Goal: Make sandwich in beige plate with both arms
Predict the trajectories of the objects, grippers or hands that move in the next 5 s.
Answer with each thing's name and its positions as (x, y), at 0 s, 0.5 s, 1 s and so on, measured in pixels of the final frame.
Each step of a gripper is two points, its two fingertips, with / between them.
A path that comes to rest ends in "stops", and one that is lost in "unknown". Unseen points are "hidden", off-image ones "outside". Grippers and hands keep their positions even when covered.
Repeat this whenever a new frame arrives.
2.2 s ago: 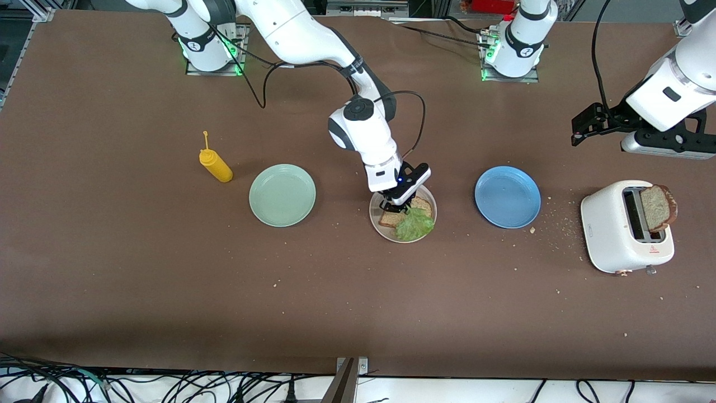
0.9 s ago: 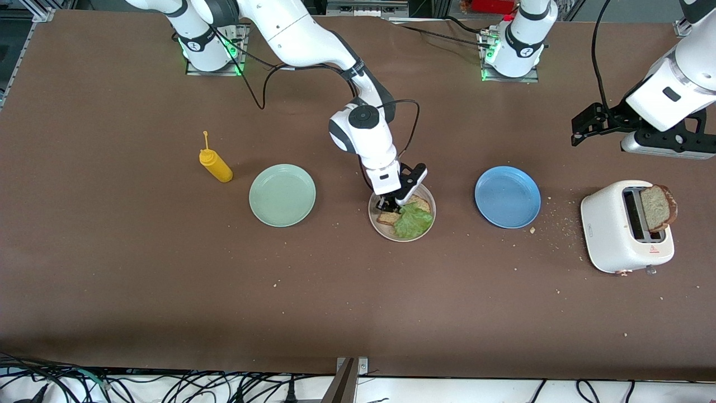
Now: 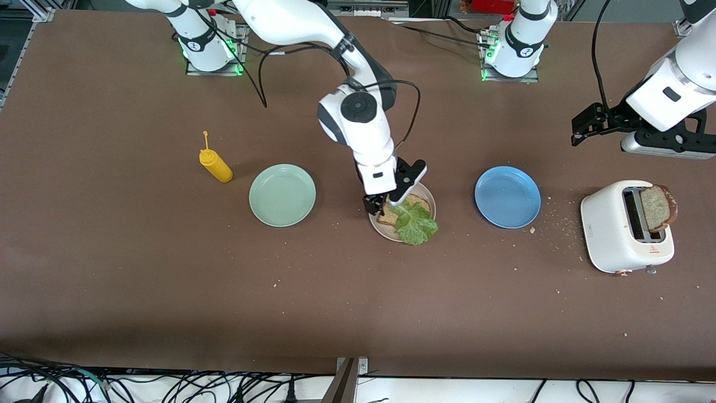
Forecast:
slice of brown bread: (656, 208) (656, 208) (656, 208) (656, 208) (656, 208) (656, 208) (655, 208) (653, 208) (664, 202) (674, 195) (591, 196)
robot's left gripper: (575, 141)/(620, 146) (575, 141)/(620, 145) (575, 140)/(619, 145) (575, 140)/(619, 145) (585, 147)/(631, 150) (636, 197)/(681, 196) (657, 210)/(699, 209) (654, 207)/(685, 206) (666, 207)/(671, 206) (688, 189)/(692, 189) (603, 190)/(606, 191)
robot's right gripper: (382, 213)/(401, 189) (299, 218)/(329, 194) (202, 214)/(238, 197) (136, 200)/(175, 191) (125, 199)/(163, 192) (95, 192)/(135, 186) (86, 175)/(127, 170) (88, 175)/(129, 171) (76, 179)/(118, 176) (69, 180)/(110, 179) (83, 163)/(122, 161)

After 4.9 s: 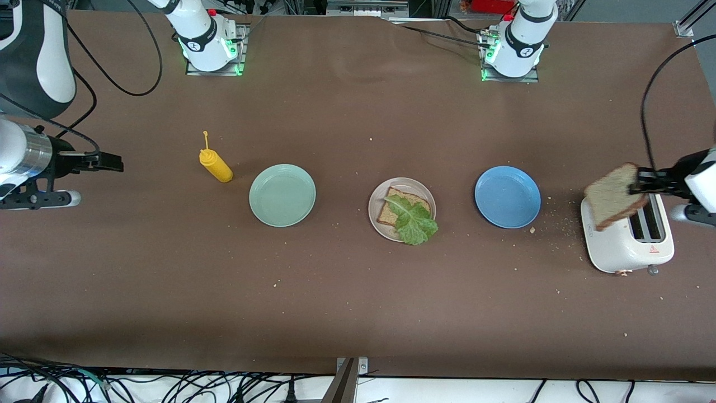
slice of brown bread: (615, 196) (514, 197) (440, 208) (407, 210) stops
robot's left gripper: (631, 189)/(635, 190) (530, 194)/(532, 195) (449, 209)/(450, 210) (420, 212)/(421, 212) (419, 213)/(420, 213) (422, 210)/(429, 217) (437, 204)/(451, 216) (474, 191)/(499, 207) (527, 180)/(568, 192) (553, 164)/(597, 172) (552, 147)/(597, 154)
robot's right gripper: (80, 170)/(119, 168) (67, 142)/(111, 138) (63, 148)/(108, 143) (64, 150)/(108, 146) (63, 151)/(107, 147) (56, 153)/(100, 150) (57, 154)/(101, 152) (61, 163)/(103, 163) stops

